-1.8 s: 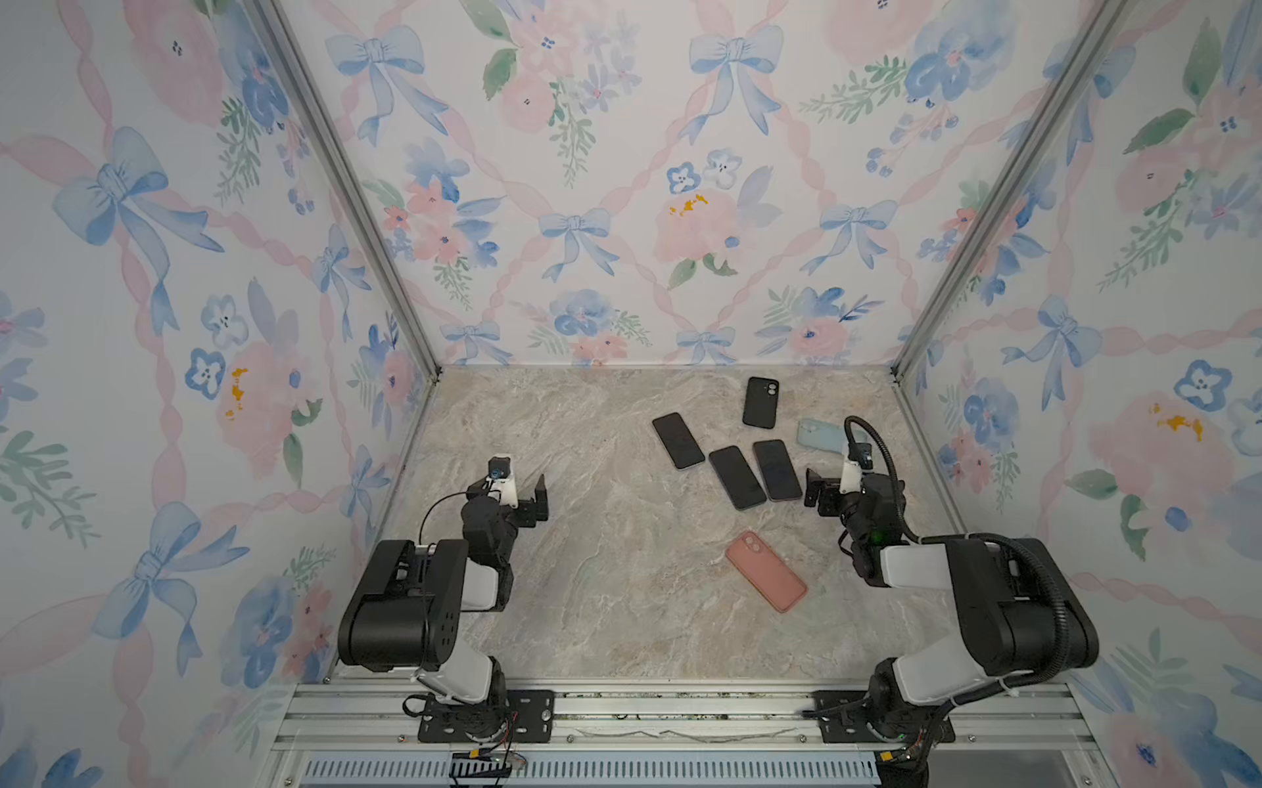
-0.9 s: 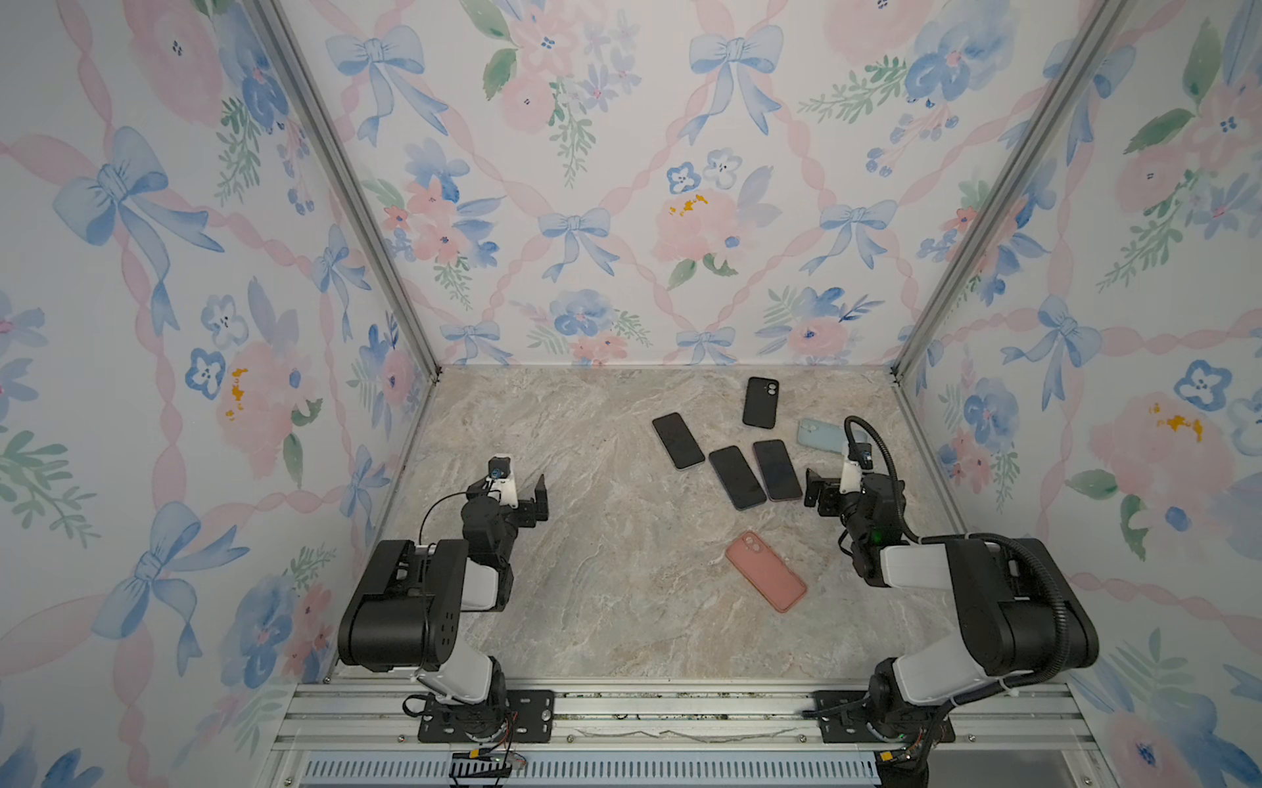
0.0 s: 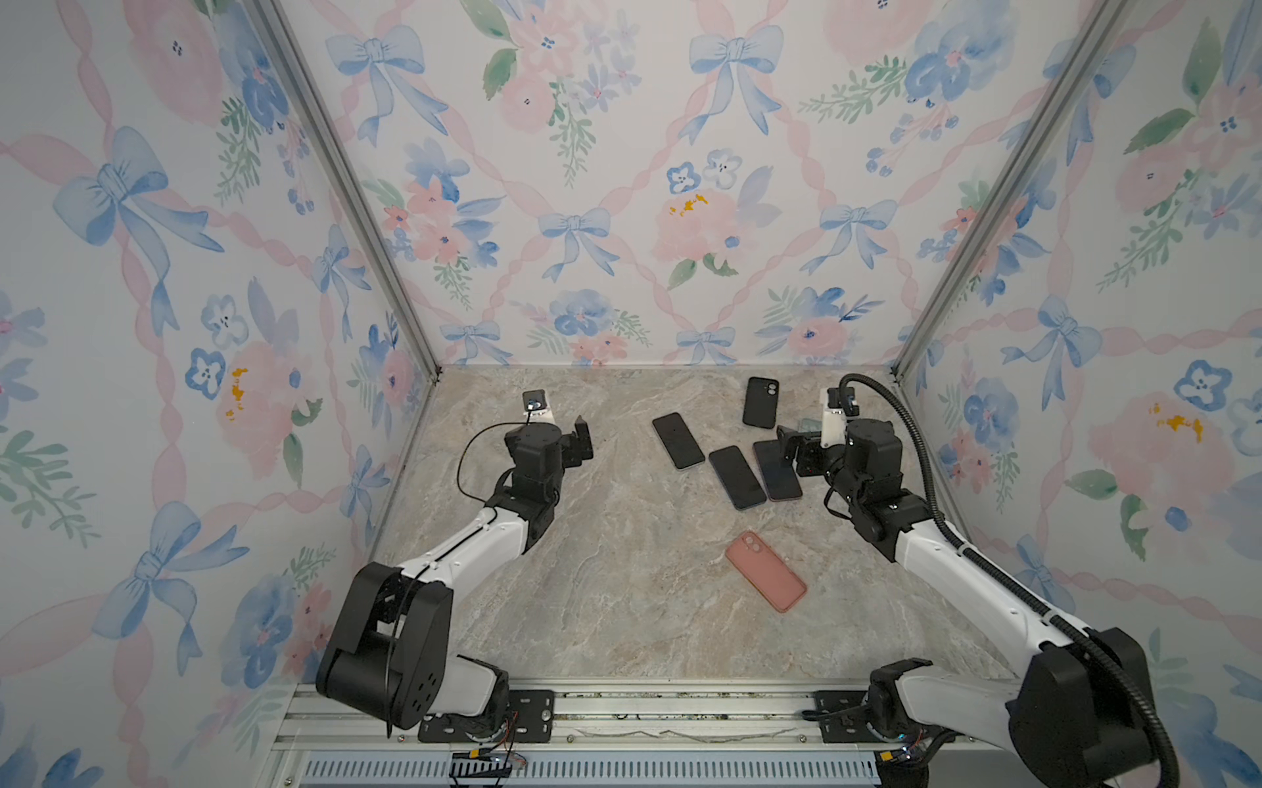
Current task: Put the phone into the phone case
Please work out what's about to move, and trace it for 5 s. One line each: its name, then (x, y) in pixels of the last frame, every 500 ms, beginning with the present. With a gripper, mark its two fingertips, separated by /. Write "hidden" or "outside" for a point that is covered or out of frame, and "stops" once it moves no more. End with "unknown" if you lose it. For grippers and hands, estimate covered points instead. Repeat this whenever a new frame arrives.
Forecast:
pink phone case: (765, 571) (765, 571) (765, 571) (764, 571) (763, 571) (737, 565) (706, 569) (666, 589) stops
robot's left gripper: (532, 425)/(581, 420) (621, 484)/(660, 480) (660, 517)/(698, 515) (666, 536)/(705, 533) (670, 541)/(708, 538) (663, 540)/(700, 537) (634, 539)/(669, 531) (622, 547)/(658, 537) (627, 536)/(664, 527) (640, 486)/(676, 474) (632, 481)/(666, 467)
robot's right gripper: (779, 430)/(828, 426) (740, 486)/(779, 479) (762, 541)/(788, 539) (764, 547)/(784, 547) (764, 555)/(774, 555) (755, 557)/(758, 556) (711, 557)/(713, 556) (678, 573)/(682, 572) (677, 546)/(695, 541) (689, 457)/(711, 451) (674, 450)/(699, 442)

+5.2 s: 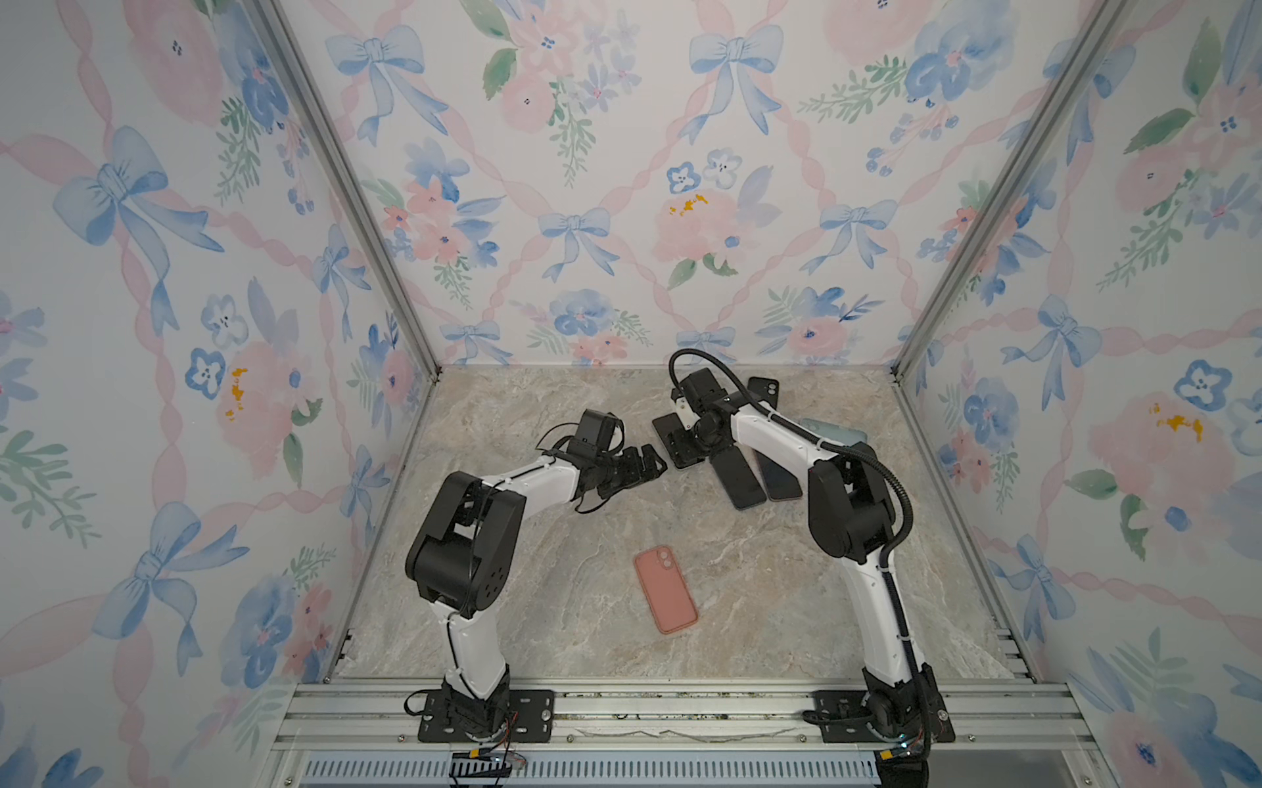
black phone: (678, 439) (678, 439) (678, 439) (686, 464) (693, 488) (699, 504) (702, 509) (702, 510) (702, 510) (703, 507) (706, 489)
robot's left gripper: (631, 482)/(665, 467) (629, 487)/(664, 472) (623, 489)/(657, 473) (619, 492)/(653, 476) (630, 497)/(658, 480) (655, 494)/(673, 480) (675, 494)/(685, 486) (679, 492)/(684, 488) (682, 489)/(684, 488) (682, 488)/(683, 487) (680, 472)/(681, 471)
robot's right gripper: (672, 455)/(701, 445) (669, 457)/(701, 446) (671, 459)/(700, 448) (672, 463)/(699, 454) (684, 500)/(712, 492) (694, 530)/(722, 521) (693, 532)/(722, 524) (692, 532)/(720, 524) (692, 529)/(723, 523) (713, 482)/(740, 500) (750, 502)/(758, 532)

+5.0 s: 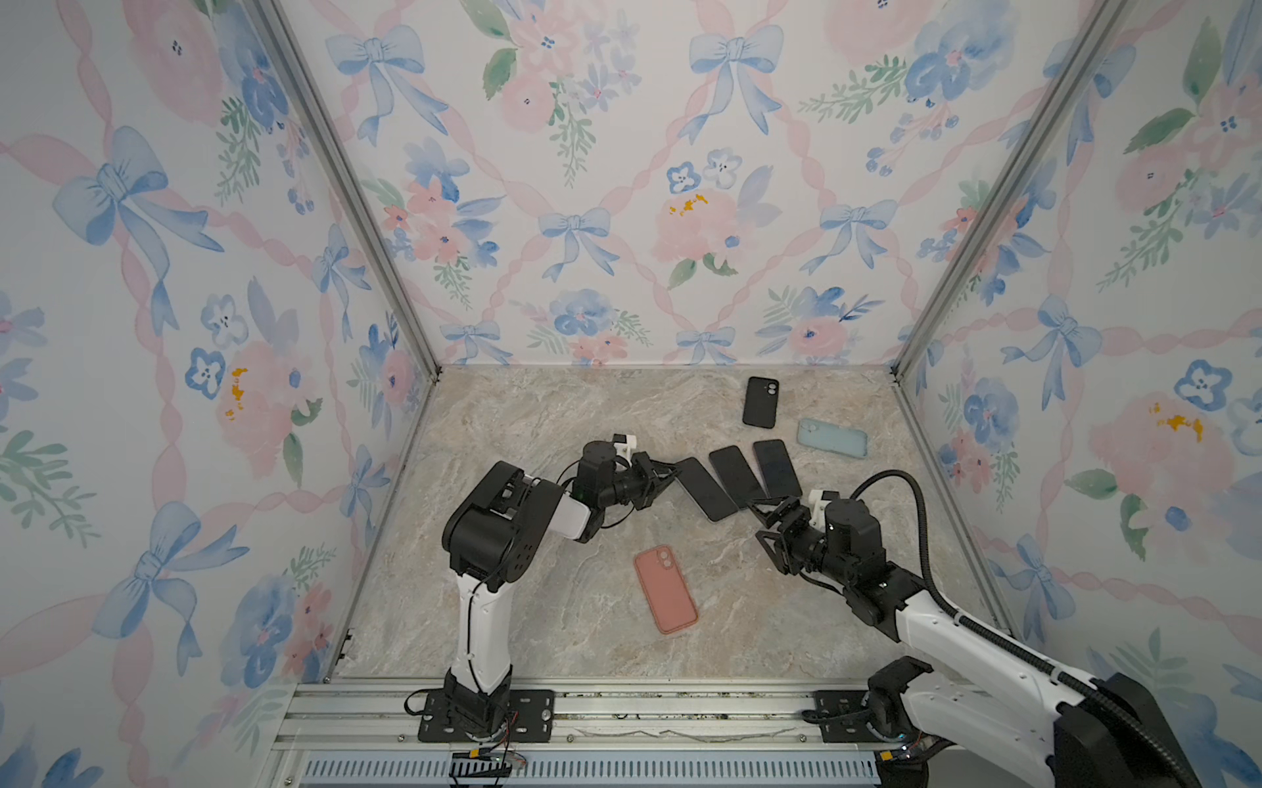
black phone: (706, 489) (710, 481) (710, 485) (711, 484) (710, 480) (712, 479) (712, 504) (720, 516) stops
robot's left gripper: (680, 472)/(681, 471) (685, 466)/(685, 465) (685, 470)/(685, 468) (687, 469)/(688, 467) (686, 468)/(686, 466) (675, 480)/(680, 473) (650, 502)/(669, 499) (642, 537)/(667, 543) (653, 545)/(671, 554) (654, 550)/(660, 553) (642, 553)/(643, 553)
robot's right gripper: (750, 502)/(758, 533) (742, 499)/(743, 523) (737, 494)/(736, 510) (732, 499)/(731, 509) (729, 496)/(729, 499) (730, 492)/(731, 494) (732, 513)/(733, 515) (737, 523)/(739, 525) stops

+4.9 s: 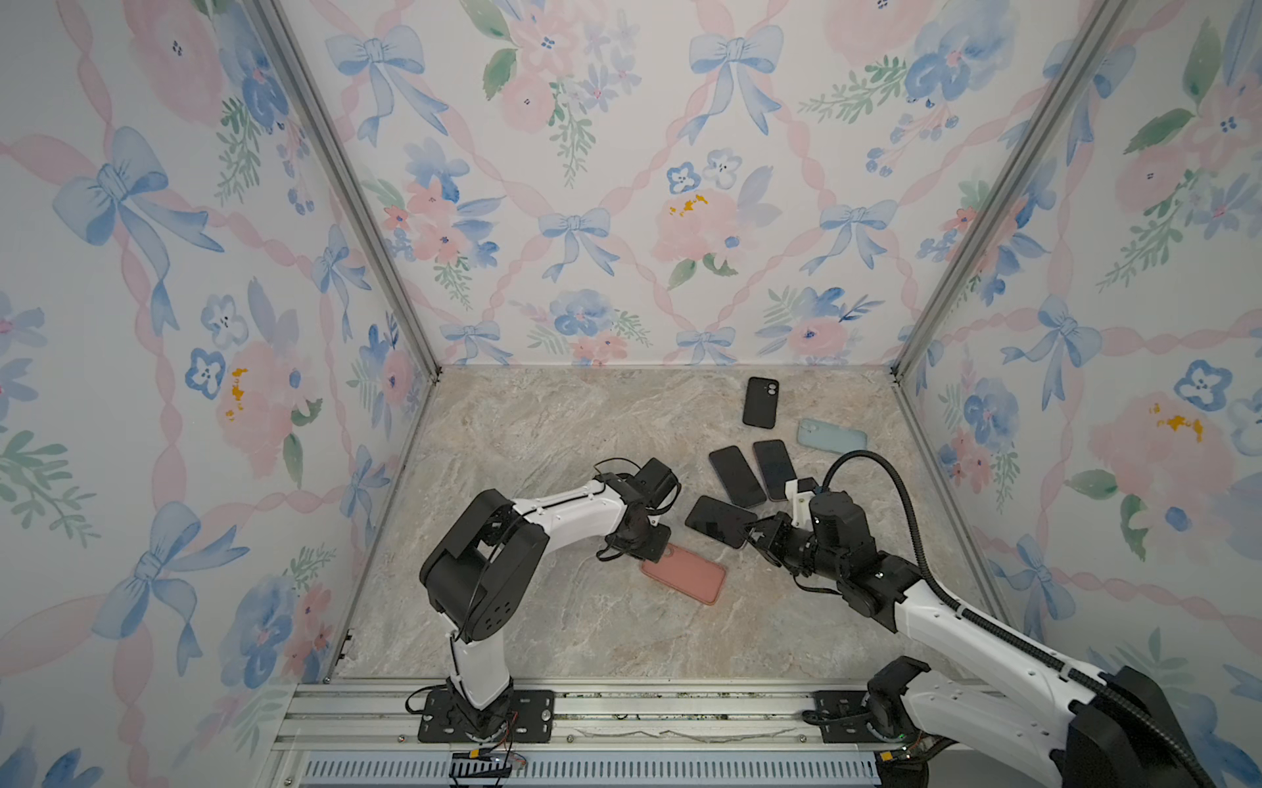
black phone: (722, 522) (710, 524) (703, 539) (696, 554) (690, 561) (685, 565) (683, 563) (682, 560) (674, 558) stops
robot's left gripper: (648, 552)/(648, 552) (634, 557)/(635, 557) (631, 561)/(650, 562) (622, 563)/(645, 560) (628, 560)/(650, 556) stops
robot's right gripper: (740, 528)/(741, 529) (730, 529)/(732, 531) (723, 548)/(725, 549) (720, 557)/(721, 558) (714, 562)/(715, 563) (710, 564)/(711, 566) (709, 559)/(711, 560) (709, 558)/(710, 559) (700, 558)/(701, 559) stops

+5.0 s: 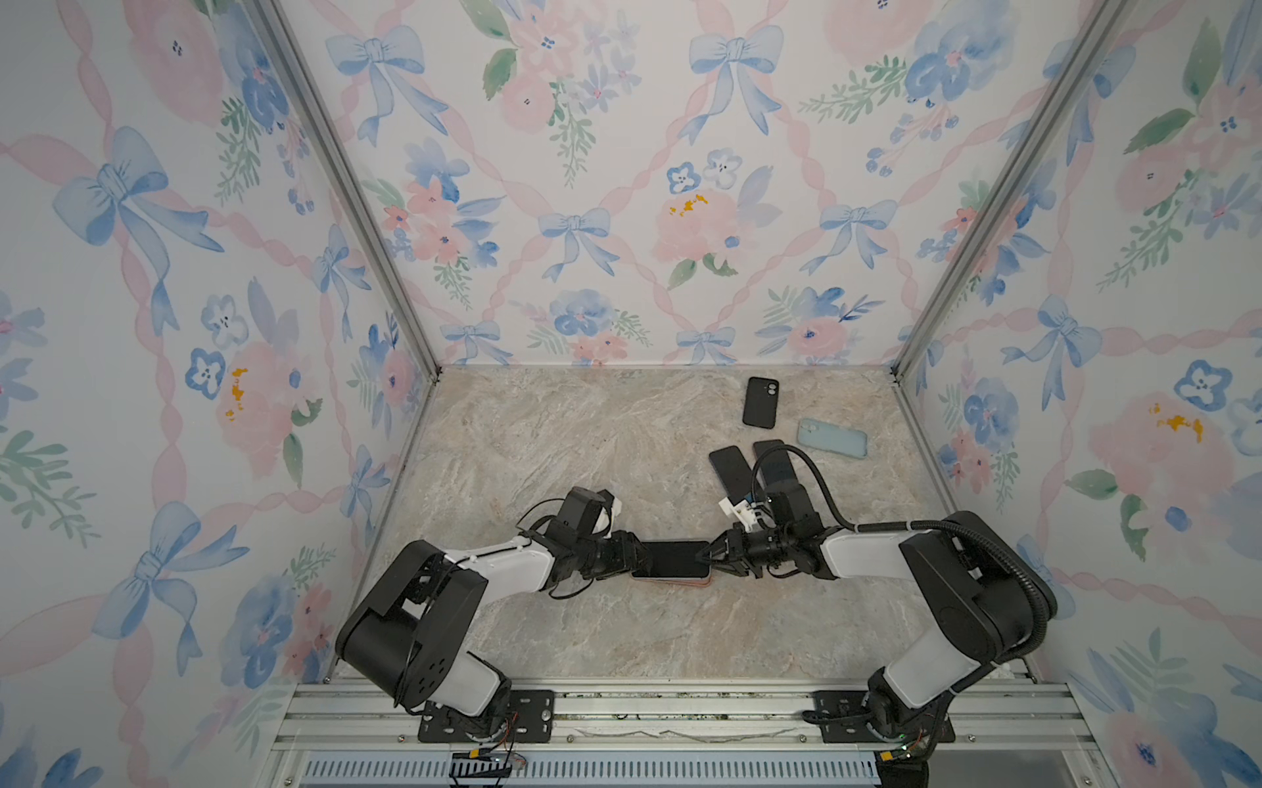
robot's right gripper: (696, 560)/(698, 562) (697, 568)/(707, 574) (698, 561)/(719, 564) (703, 562)/(726, 562) (698, 564)/(721, 563) (694, 572)/(716, 571) (704, 574)/(726, 572) (705, 578)/(727, 575) (703, 583)/(721, 582) stops

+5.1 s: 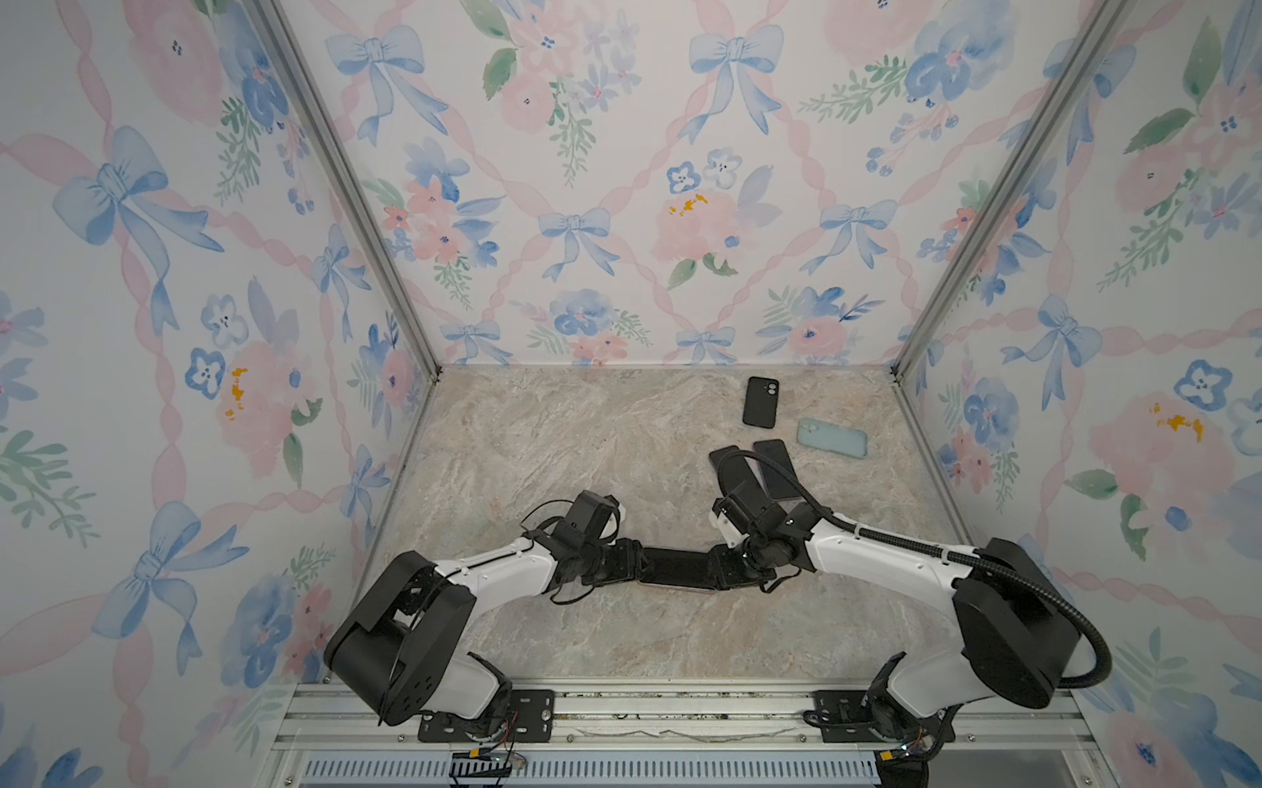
robot's left gripper: (628, 572)/(652, 568) (635, 592)/(661, 588) (639, 589)/(661, 585) (626, 567)/(644, 564) (635, 565)/(651, 563) (639, 566)/(649, 565) (640, 565)/(646, 564) (637, 564)/(650, 563) (626, 581)/(652, 577) (644, 595)/(669, 591) (666, 576)/(682, 574)
robot's right gripper: (706, 581)/(727, 578) (699, 559)/(725, 553) (699, 560)/(721, 556) (707, 563)/(727, 567) (707, 579)/(719, 581) (710, 581)/(715, 582) (709, 583)/(714, 584) (708, 581)/(718, 582) (711, 558)/(732, 555) (691, 560)/(718, 554) (690, 566)/(713, 561)

